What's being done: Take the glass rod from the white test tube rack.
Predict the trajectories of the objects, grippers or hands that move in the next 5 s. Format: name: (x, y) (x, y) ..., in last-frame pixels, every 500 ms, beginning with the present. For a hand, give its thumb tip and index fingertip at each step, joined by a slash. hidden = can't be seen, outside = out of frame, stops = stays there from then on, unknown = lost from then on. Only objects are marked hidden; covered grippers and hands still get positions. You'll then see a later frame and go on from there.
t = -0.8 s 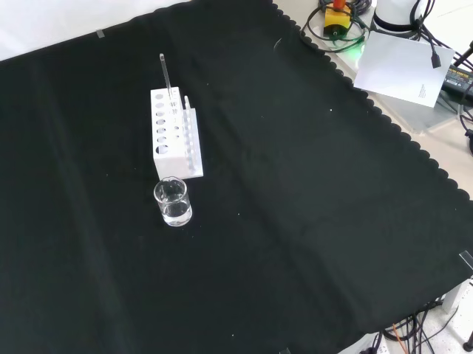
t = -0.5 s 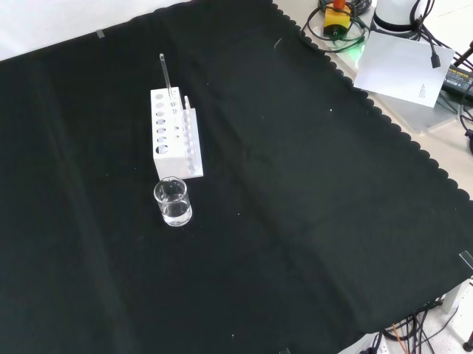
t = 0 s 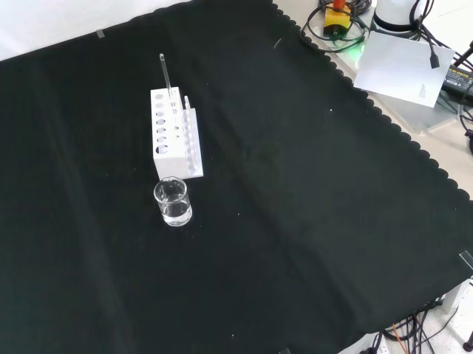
white robot hand: outside outside outside outside outside (180, 18)/(127, 7) (178, 31)/(132, 24) (178, 45)/(138, 41) (179, 57)/(146, 56) (174, 61)/(153, 61) (170, 58)/(157, 58)

